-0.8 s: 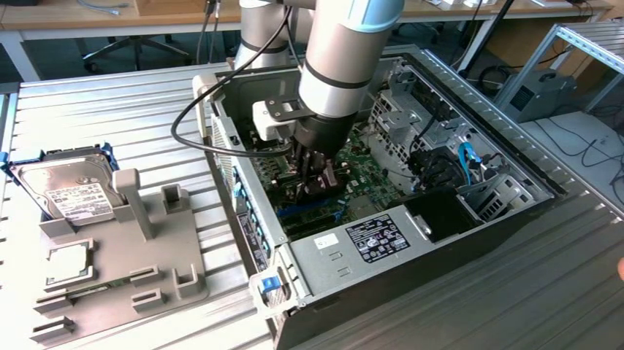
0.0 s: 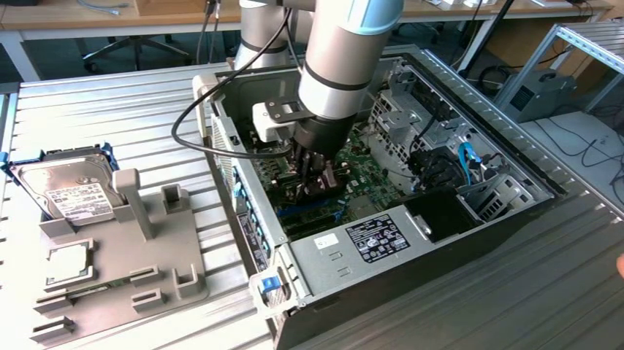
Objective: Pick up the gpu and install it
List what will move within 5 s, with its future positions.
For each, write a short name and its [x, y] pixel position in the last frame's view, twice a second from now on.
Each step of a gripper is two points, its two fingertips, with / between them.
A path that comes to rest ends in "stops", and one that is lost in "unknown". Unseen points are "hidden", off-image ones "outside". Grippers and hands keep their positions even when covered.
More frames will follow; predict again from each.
gripper: [348, 184]/[351, 192] [348, 185]/[351, 193] [348, 186]/[351, 194] [348, 186]/[351, 194] [347, 184]/[352, 196] [348, 179]/[353, 190] [349, 170]/[354, 181] [354, 169]/[357, 176] [368, 170]/[368, 170] [377, 169]/[377, 169] [377, 168]/[378, 169]

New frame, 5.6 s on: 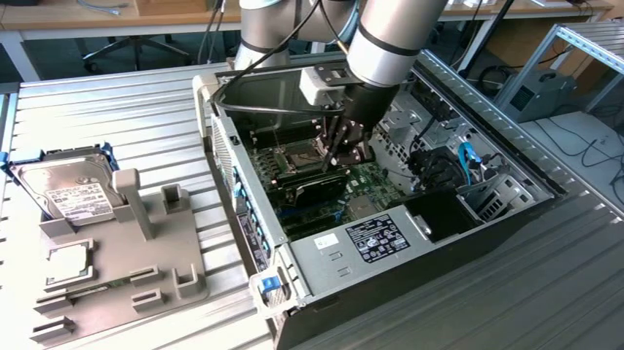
gripper: [377, 168]/[378, 169] [368, 170]/[368, 171] [364, 173]/[364, 173] [359, 175]/[359, 175] [351, 178]/[351, 179] [346, 181]/[346, 181] [344, 182]/[344, 182] [342, 184]/[342, 184] [342, 185]/[342, 185] [344, 177]/[345, 177] [354, 175]/[354, 175]

